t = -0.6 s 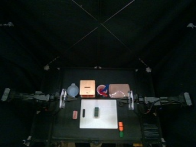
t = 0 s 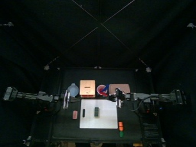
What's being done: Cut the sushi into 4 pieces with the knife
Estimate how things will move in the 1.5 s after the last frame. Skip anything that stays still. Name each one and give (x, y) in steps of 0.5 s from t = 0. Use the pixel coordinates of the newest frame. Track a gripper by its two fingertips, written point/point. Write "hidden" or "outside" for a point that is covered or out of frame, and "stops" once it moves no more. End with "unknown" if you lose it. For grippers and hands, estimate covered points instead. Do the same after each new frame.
robot's right gripper: (111, 99)/(111, 99) (102, 101)/(102, 93) (102, 99)/(102, 91) (103, 98)/(103, 91)

